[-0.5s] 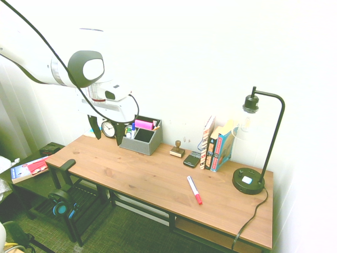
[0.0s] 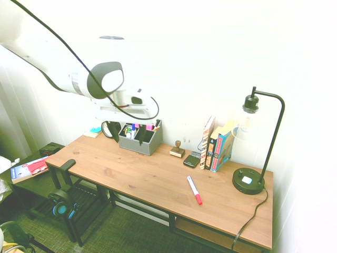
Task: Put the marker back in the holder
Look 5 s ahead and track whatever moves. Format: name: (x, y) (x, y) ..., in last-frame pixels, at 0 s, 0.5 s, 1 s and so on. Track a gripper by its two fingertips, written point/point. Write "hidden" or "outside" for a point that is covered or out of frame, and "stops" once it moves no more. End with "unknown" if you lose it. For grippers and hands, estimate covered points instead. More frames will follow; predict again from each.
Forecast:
white marker with red cap: (194, 190) (194, 190) (194, 190) (194, 190) (194, 191) (194, 192) (194, 183) (177, 158) (154, 137) (137, 125) (126, 121)
gripper: (140, 142)/(119, 139) (183, 161)/(161, 160) (199, 181)/(177, 183) (201, 187)/(181, 189) (204, 191)/(187, 193) (200, 195)/(190, 196) (196, 194)/(194, 195) (186, 153)/(184, 153) (116, 135)/(114, 134) (120, 128)/(119, 127) (120, 119)/(120, 118)

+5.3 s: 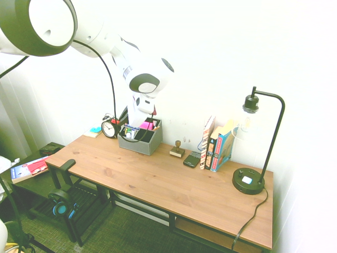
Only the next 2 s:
white marker with red cap: (125, 125) (133, 134) (136, 135) (138, 138) (139, 139)
gripper: (122, 124)/(122, 123) (128, 133)/(128, 132) (133, 133)/(133, 132) (138, 135)/(138, 132) (135, 123)/(128, 115)

